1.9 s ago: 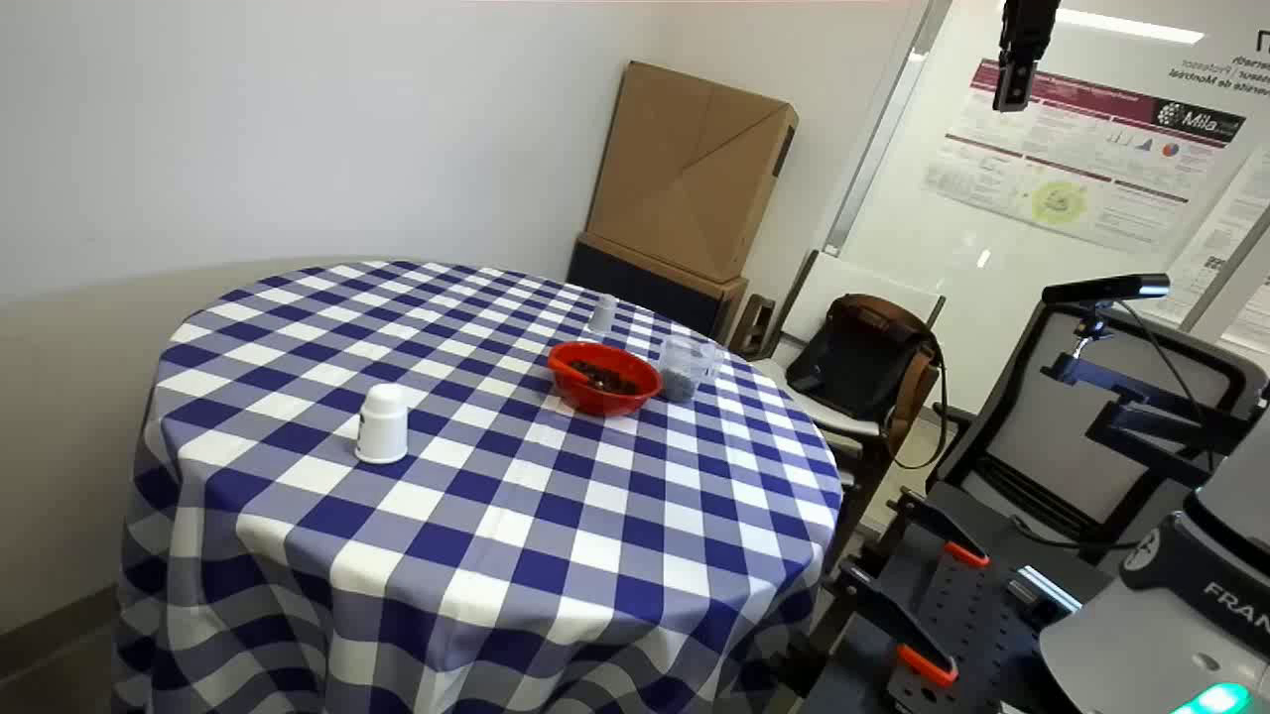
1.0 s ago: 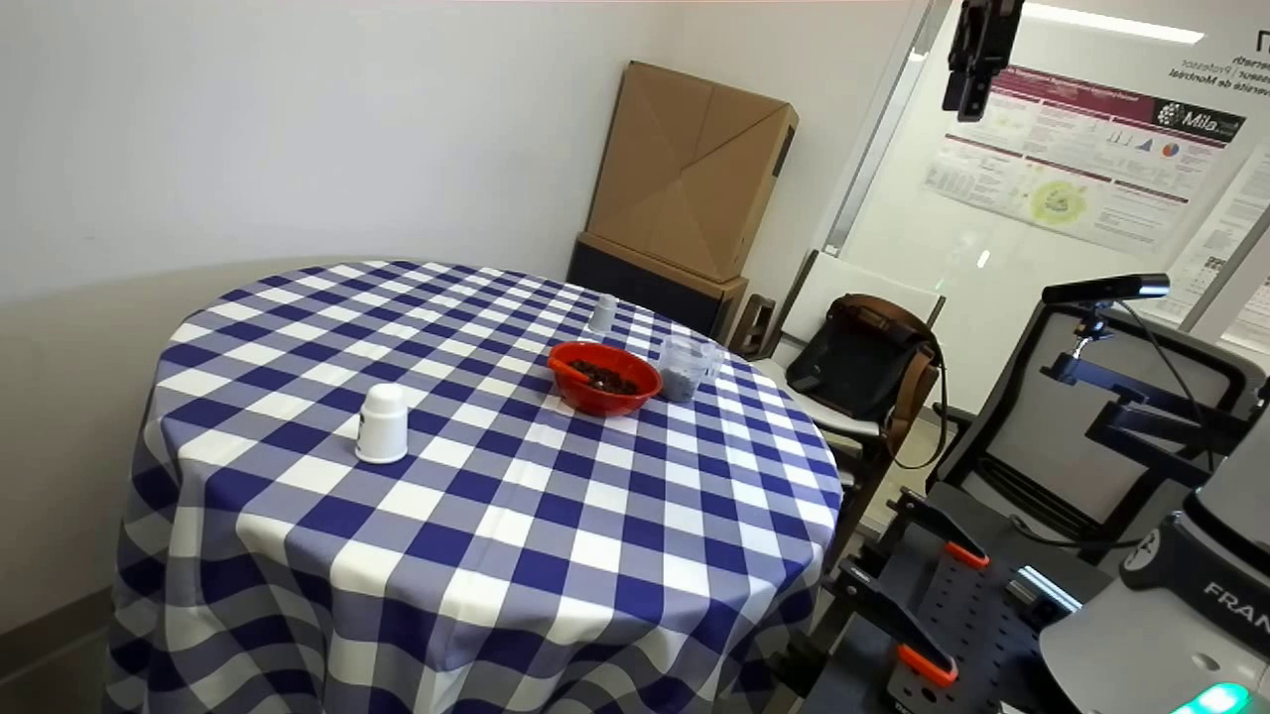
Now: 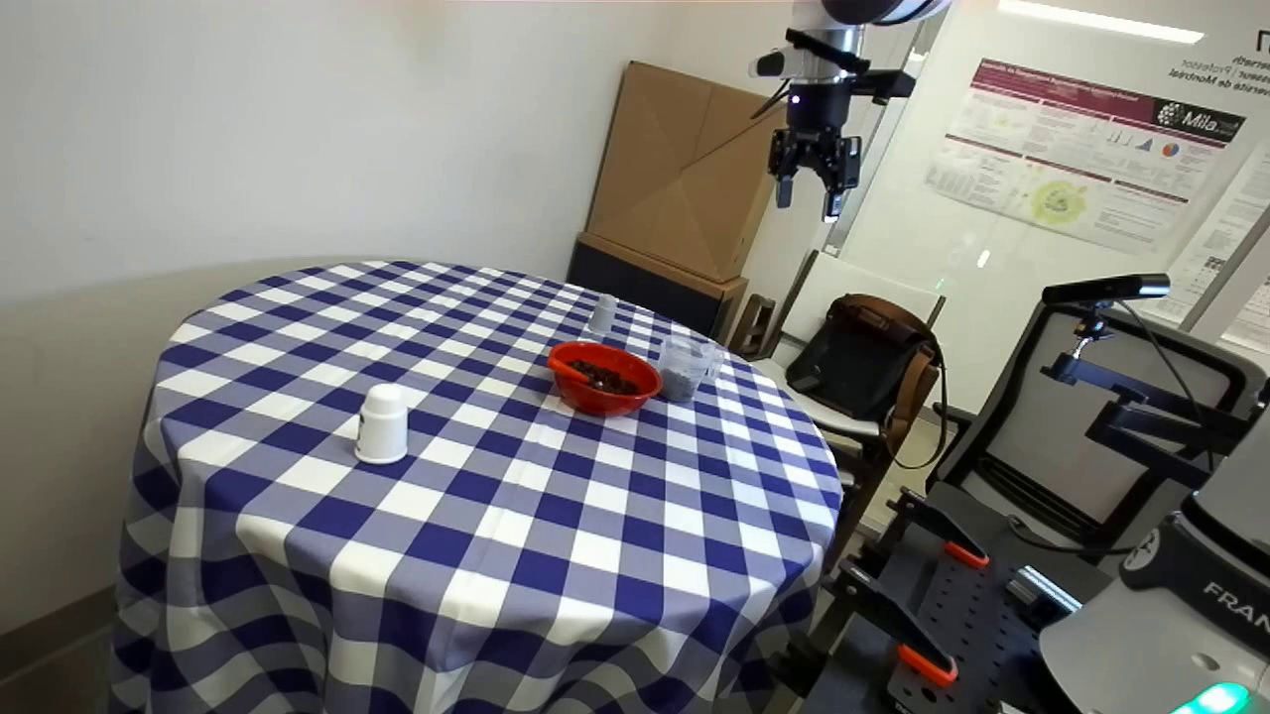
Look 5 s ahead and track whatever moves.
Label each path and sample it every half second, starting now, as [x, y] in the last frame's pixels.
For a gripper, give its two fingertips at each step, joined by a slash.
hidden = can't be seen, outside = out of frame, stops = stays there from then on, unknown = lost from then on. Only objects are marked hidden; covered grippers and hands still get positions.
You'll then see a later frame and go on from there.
clear plastic measuring jug: [685, 369] [685, 369] [685, 369] [685, 369] [685, 369] [685, 369] [684, 368] [680, 364] [675, 344] [667, 291] [667, 283]
gripper: [786, 206]/[828, 219] [738, 240]/[775, 252] [718, 278]/[753, 290] [715, 311]/[748, 323] [712, 331]/[746, 343] [704, 339]/[739, 352] [702, 350]/[729, 360] [708, 356]/[718, 360] [704, 334]/[715, 338] [690, 266]/[702, 272] [685, 238]/[699, 246]

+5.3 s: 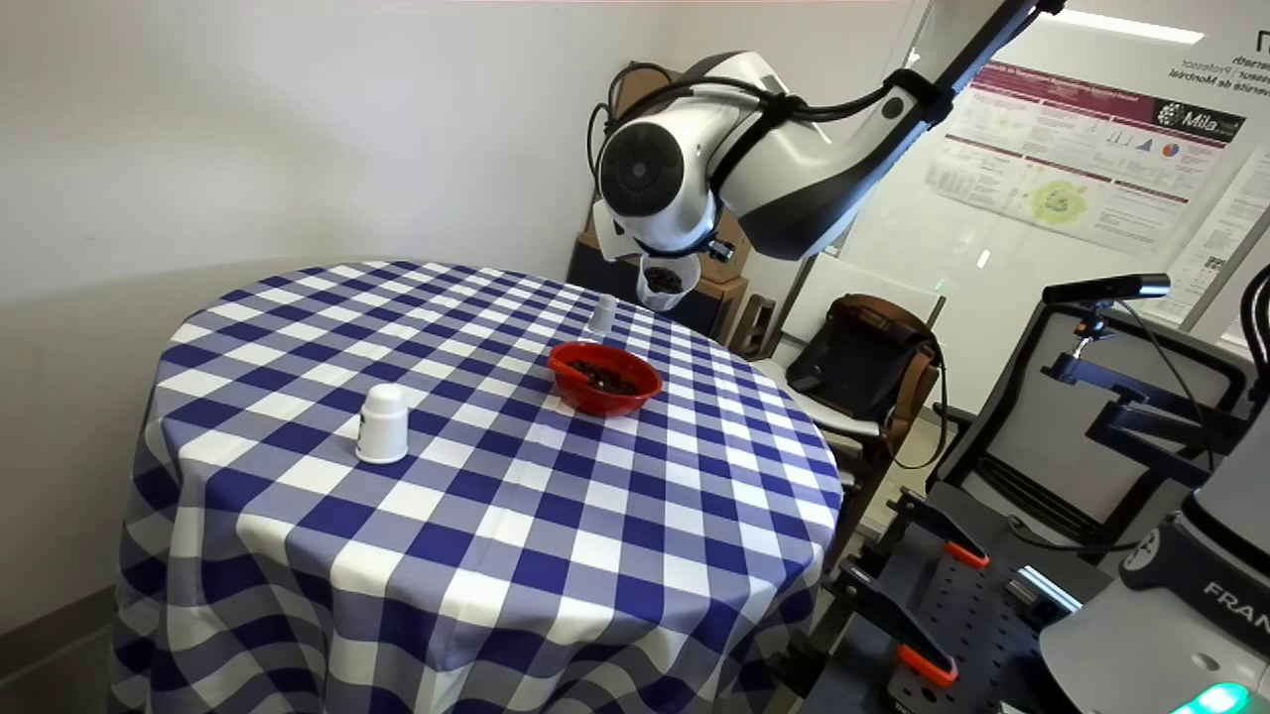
clear plastic measuring jug: [667, 278] hidden hidden hidden [619, 250] [623, 246] [628, 242] [630, 241] [631, 238] hidden hidden
gripper: [684, 232]/[699, 242] [685, 228]/[700, 239] [681, 228]/[695, 239] [657, 214]/[672, 225] [643, 209]/[659, 218] [644, 206]/[660, 215] [651, 203]/[667, 212] [654, 200]/[670, 210] [657, 194]/[672, 204] [669, 199]/[684, 209] [687, 212]/[701, 223]

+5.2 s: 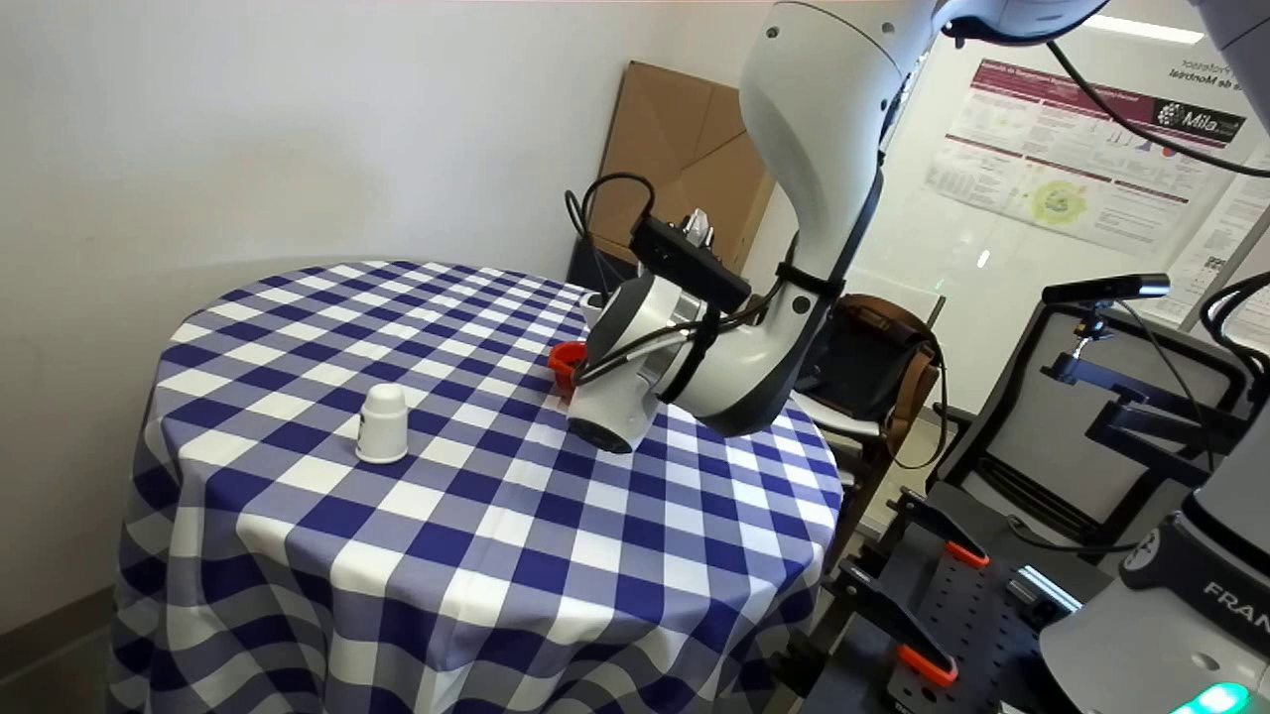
clear plastic measuring jug: hidden hidden hidden [717, 277] [718, 290] [715, 326] [723, 338] [711, 342] [700, 346] [697, 350] [694, 354]
gripper: [688, 218]/[702, 229] [698, 247]/[711, 259] [720, 254]/[731, 265] [746, 243]/[757, 251] [745, 264]/[756, 268] [739, 311]/[751, 313] [751, 332]/[763, 332] [747, 326]/[757, 327] [732, 337]/[740, 340] [723, 343]/[736, 349] [721, 307]/[740, 313]

